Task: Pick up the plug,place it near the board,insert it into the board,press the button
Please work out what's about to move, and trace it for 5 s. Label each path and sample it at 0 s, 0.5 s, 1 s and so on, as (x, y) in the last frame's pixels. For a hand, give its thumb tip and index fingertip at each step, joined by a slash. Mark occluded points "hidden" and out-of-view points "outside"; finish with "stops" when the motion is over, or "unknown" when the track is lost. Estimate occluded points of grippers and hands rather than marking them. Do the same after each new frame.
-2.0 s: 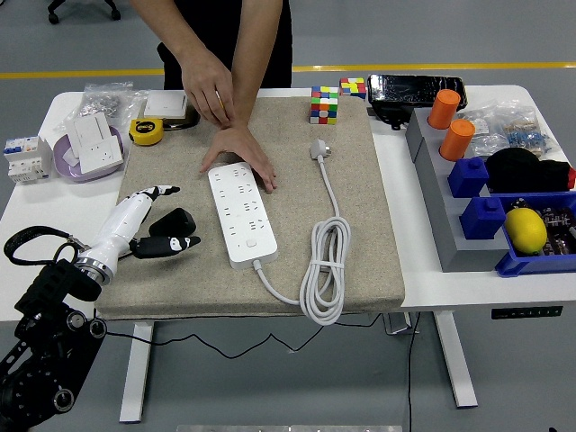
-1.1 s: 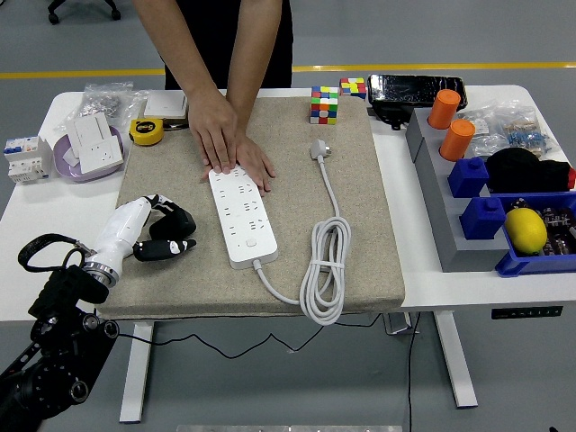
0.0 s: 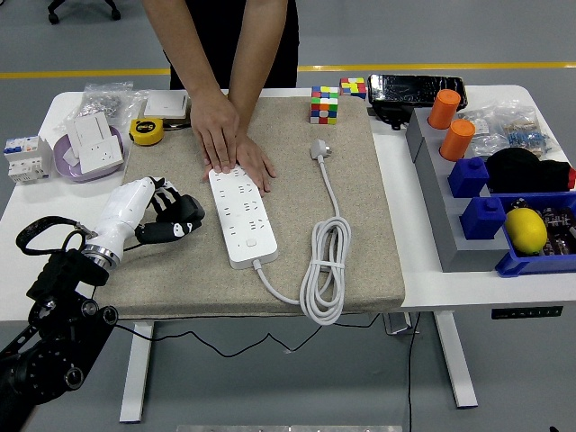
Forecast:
black power adapter plug: (181, 213) (210, 192) (235, 206) (224, 210) (218, 209) (215, 207) (211, 207) (209, 208) stops
left robot hand: (199, 224)/(179, 199) (227, 204)/(208, 175) (250, 221)/(238, 189) (240, 225)/(229, 192) (233, 224)/(223, 191) (229, 221)/(220, 190) (225, 220)/(217, 188) (221, 222)/(214, 189) stops

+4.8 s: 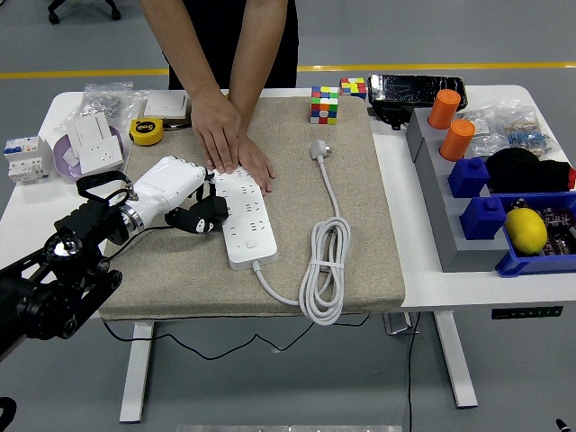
left robot hand: (220, 227)/(212, 193) (220, 225)/(219, 186) (221, 222)/(226, 180) (222, 226)/(231, 179) (236, 209)/(231, 161) (224, 175)/(218, 152) (197, 176)/(197, 168) (198, 208)/(194, 193) (213, 220)/(205, 199) (223, 220)/(212, 196) (231, 219)/(220, 193)

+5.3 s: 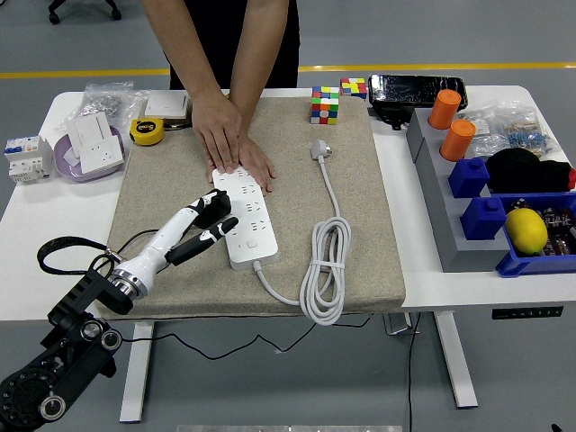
left robot hand: (237, 220)/(225, 193) (247, 223)/(236, 193) (257, 229)/(246, 194) (267, 237)/(256, 198) (272, 248)/(261, 205) (275, 258)/(264, 210) (288, 246)/(278, 196) (287, 240)/(277, 192) (255, 255)/(254, 216) (239, 264)/(252, 238) (239, 265)/(253, 243)

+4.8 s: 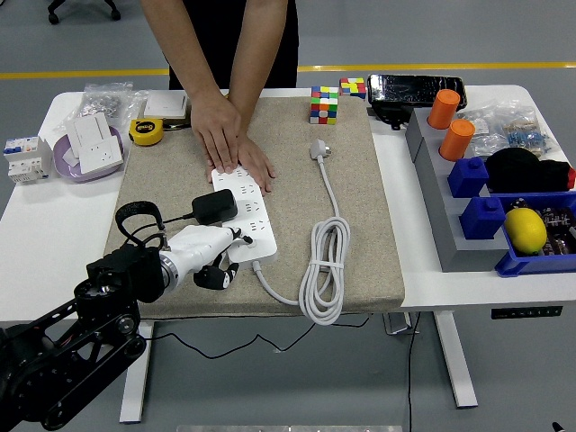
left robot hand: (237, 266)/(251, 241) (242, 265)/(256, 246) (240, 262)/(253, 244) (239, 264)/(253, 245) (239, 259)/(254, 240) (259, 193)/(266, 176) (232, 165)/(234, 129) (238, 181)/(229, 135) (251, 217)/(247, 172) (251, 255)/(266, 220) (242, 263)/(259, 236)

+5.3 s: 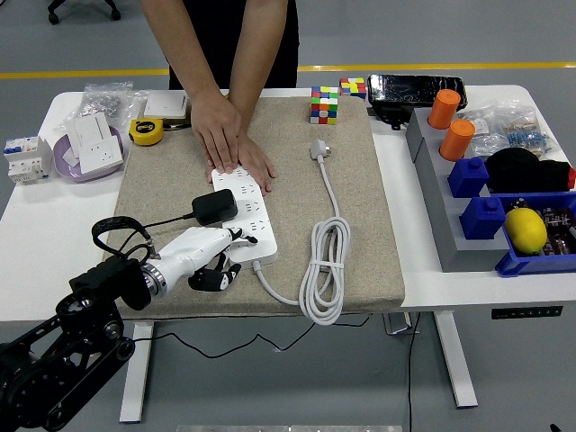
left robot hand: (239, 266)/(256, 241) (238, 268)/(256, 245) (236, 265)/(254, 244) (235, 263)/(252, 243) (235, 262)/(253, 241) (247, 239)/(260, 216) (260, 188)/(247, 157) (246, 172)/(220, 125) (239, 210)/(220, 161) (236, 226)/(223, 183) (231, 222)/(217, 188)

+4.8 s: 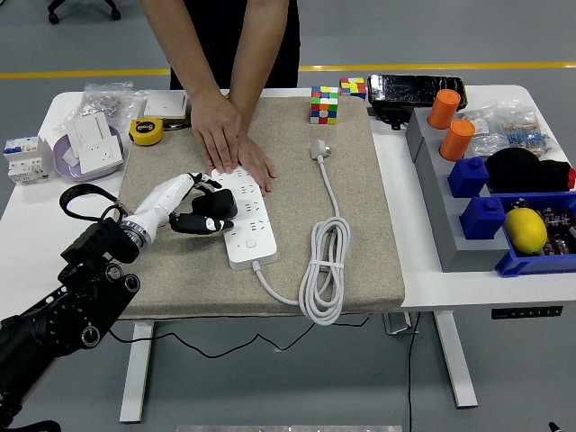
black power adapter plug: (214, 206) (215, 205) (213, 206) (211, 199) (193, 192) (185, 207) (183, 215) (179, 221) stops
left robot hand: (232, 224)/(220, 186) (229, 218)/(212, 191) (227, 220)/(207, 192) (224, 211)/(203, 186) (208, 204)/(184, 179) (199, 220)/(176, 196) (197, 226)/(175, 202) (192, 214)/(179, 190) (165, 164)/(160, 153) (91, 129)/(129, 129) (62, 120)/(114, 123)
human hand on the left: (233, 147)/(235, 167) (232, 147)/(234, 167) (231, 147)/(233, 168) (232, 147)/(234, 168) (232, 147)/(234, 168) (200, 37)/(205, 47) outside outside outside outside outside
human hand on the right: (210, 181)/(264, 195) (209, 181)/(264, 195) (208, 182)/(263, 195) (208, 181)/(264, 195) (208, 181)/(264, 195) (205, 179)/(270, 191) (212, 139)/(272, 169) outside outside outside outside

